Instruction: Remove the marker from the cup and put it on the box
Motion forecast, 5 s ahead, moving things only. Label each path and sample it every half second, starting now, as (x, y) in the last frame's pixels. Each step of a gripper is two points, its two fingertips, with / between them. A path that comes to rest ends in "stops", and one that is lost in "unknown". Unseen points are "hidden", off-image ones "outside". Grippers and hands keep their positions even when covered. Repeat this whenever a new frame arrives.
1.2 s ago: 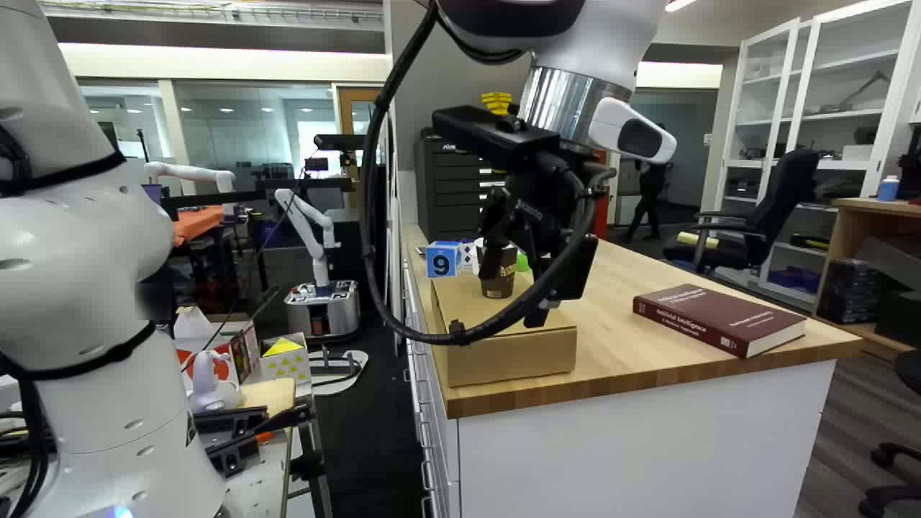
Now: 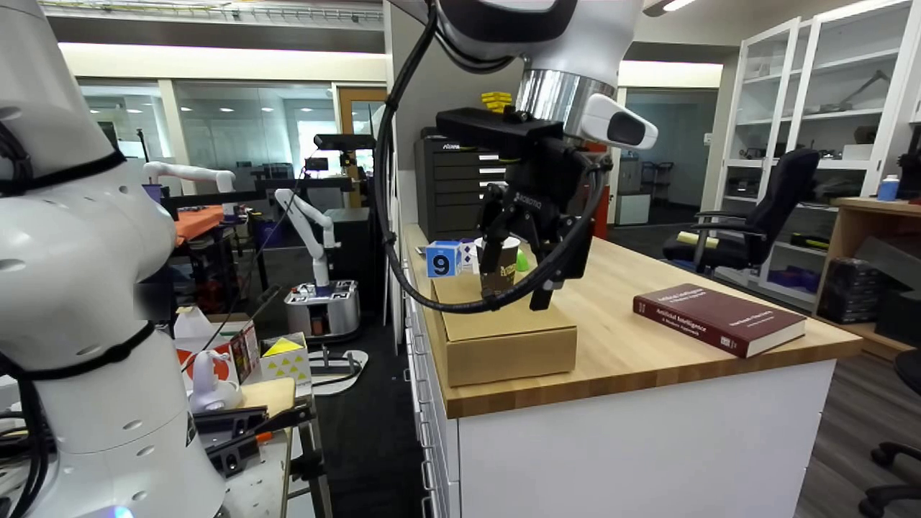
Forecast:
gray marker with black cap: hidden hidden (498, 262) (498, 262) (498, 262) (498, 262) (498, 262) (498, 262) (501, 260) (504, 256) (508, 233)
gripper: (537, 309)/(490, 276) (549, 272)/(495, 255) (550, 230)/(497, 224) (532, 201)/(485, 200) (521, 201)/(477, 201) (528, 229)/(485, 226) (526, 234)/(483, 230) (519, 241)/(478, 236) (511, 247)/(490, 244) (507, 244)/(496, 243) (510, 223)/(498, 223)

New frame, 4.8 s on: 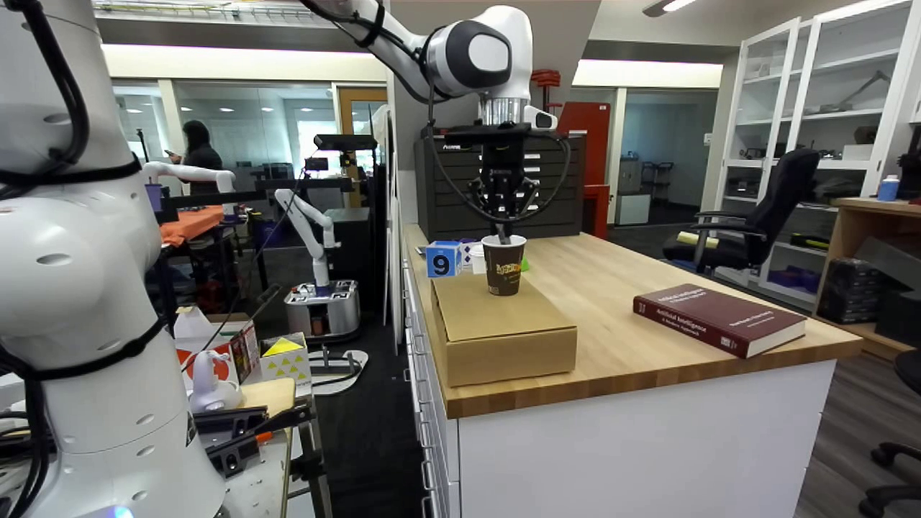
gray marker with black cap: (505, 249) (512, 208) (534, 199) (551, 225) (542, 265) (521, 289) (494, 303) (470, 309) (457, 306) stops
gripper: (508, 237)/(497, 236) (513, 198)/(502, 198) (529, 172)/(517, 174) (552, 210)/(540, 211) (540, 247)/(528, 247) (527, 271)/(516, 270) (487, 315)/(477, 312) (469, 328)/(448, 323) (469, 328)/(446, 323) (473, 328)/(442, 320) (475, 279)/(434, 276)

